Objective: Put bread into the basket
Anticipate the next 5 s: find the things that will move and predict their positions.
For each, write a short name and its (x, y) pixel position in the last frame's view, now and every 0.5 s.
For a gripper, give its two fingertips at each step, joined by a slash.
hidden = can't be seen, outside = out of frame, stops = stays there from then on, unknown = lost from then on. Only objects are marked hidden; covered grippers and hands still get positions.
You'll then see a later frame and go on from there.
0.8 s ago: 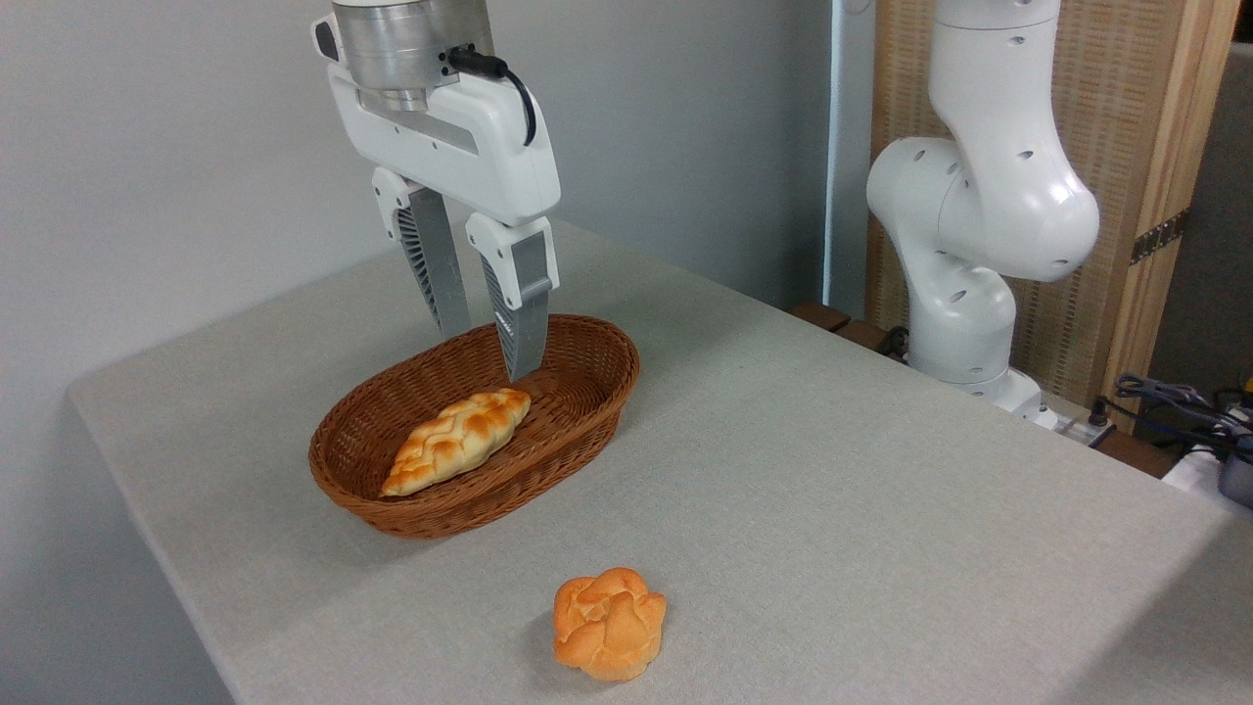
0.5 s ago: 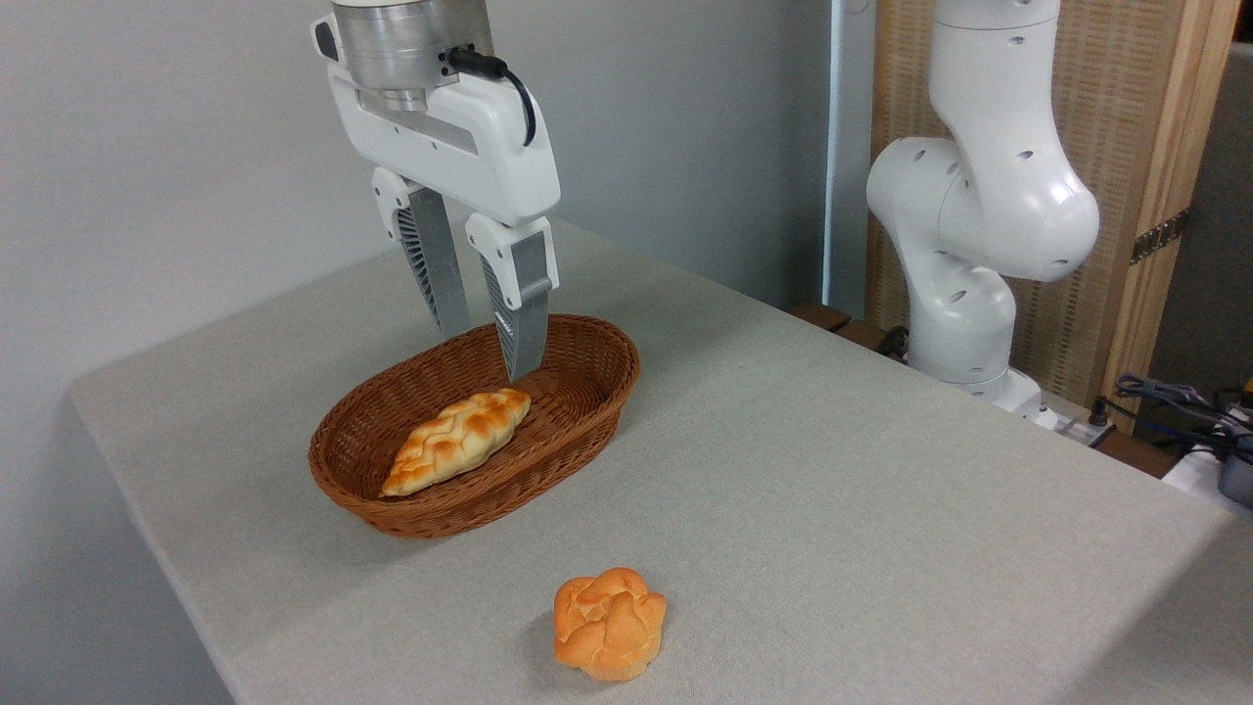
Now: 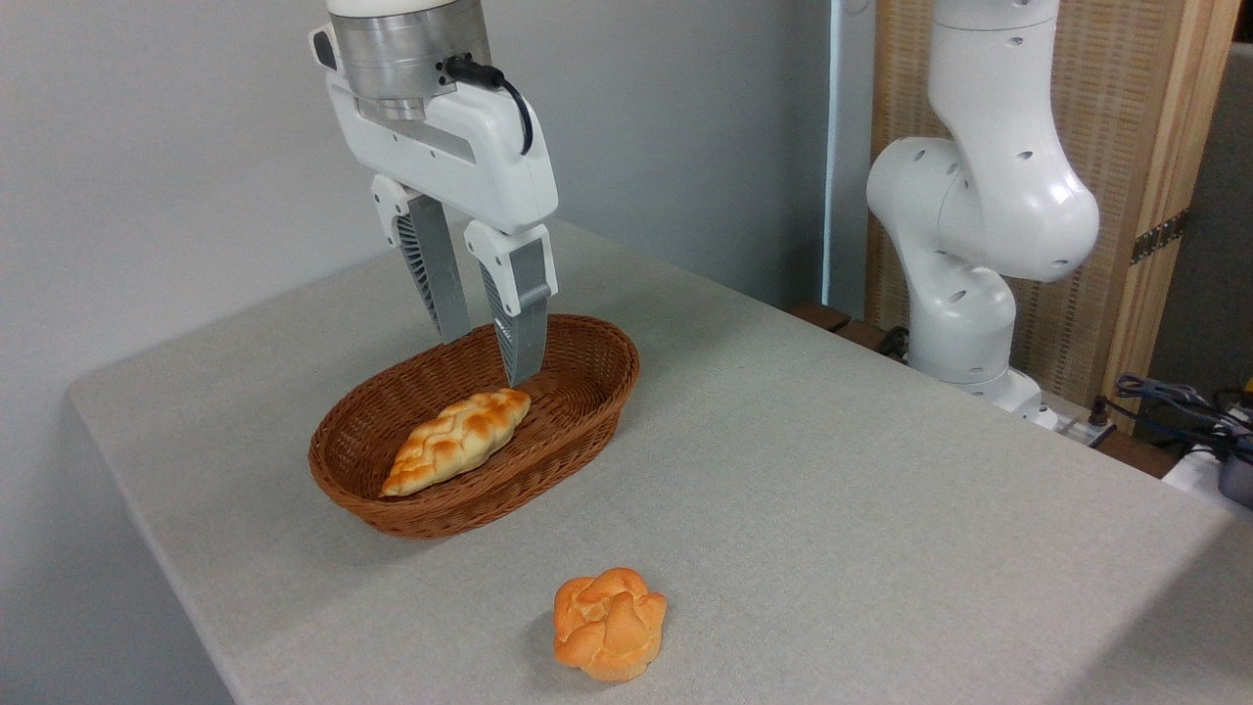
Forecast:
round orange bread roll: (609, 623) (609, 623) (609, 623) (608, 622) (605, 619) (602, 616) (548, 546) (486, 459) (446, 391) (434, 417) (426, 438)
robot gripper: (454, 343)/(519, 384) (442, 401)/(503, 450) (514, 495)/(572, 552) (574, 573)/(628, 634) (586, 587)/(634, 639) (599, 602)/(641, 645) (548, 538)/(589, 578) (486, 452)/(527, 490) (446, 378)/(486, 413) (427, 371)/(471, 413) (417, 363)/(466, 410)

